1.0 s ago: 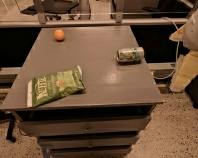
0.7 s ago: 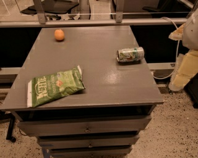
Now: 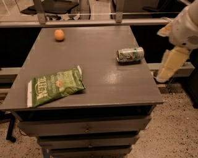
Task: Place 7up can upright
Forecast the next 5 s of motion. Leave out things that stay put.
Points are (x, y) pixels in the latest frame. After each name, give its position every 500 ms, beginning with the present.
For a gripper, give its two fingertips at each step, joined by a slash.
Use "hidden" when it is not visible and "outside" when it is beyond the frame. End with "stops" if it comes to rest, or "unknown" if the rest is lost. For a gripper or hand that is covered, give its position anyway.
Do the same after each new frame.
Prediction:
7up can: (130, 55) (130, 55) (130, 55) (130, 55) (130, 55) (130, 54) (130, 52) (129, 51) (129, 49) (121, 43) (115, 42)
robot gripper: (160, 80)/(158, 33) (137, 68)/(135, 28) (123, 64)/(120, 27) (120, 66)/(117, 32) (121, 66)/(118, 35) (123, 65)/(120, 38) (123, 60)/(120, 45) (122, 58)/(119, 44) (122, 56)/(119, 42) (114, 49)/(112, 34) (108, 45)/(109, 30)

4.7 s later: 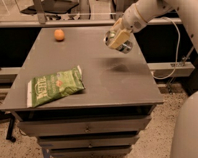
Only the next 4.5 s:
7up can: (118, 42) (114, 41) (113, 42) (116, 44) (124, 49) (128, 52) (132, 56) (136, 59) (138, 61) (138, 61)
robot gripper: (111, 47)/(110, 32) (106, 44)/(109, 30) (106, 43)/(111, 29) (110, 44)/(117, 31) (119, 48)/(127, 37) (124, 52)/(131, 40) (128, 56)/(135, 43) (132, 60)/(140, 47) (140, 70)/(143, 48) (150, 79)/(149, 48)

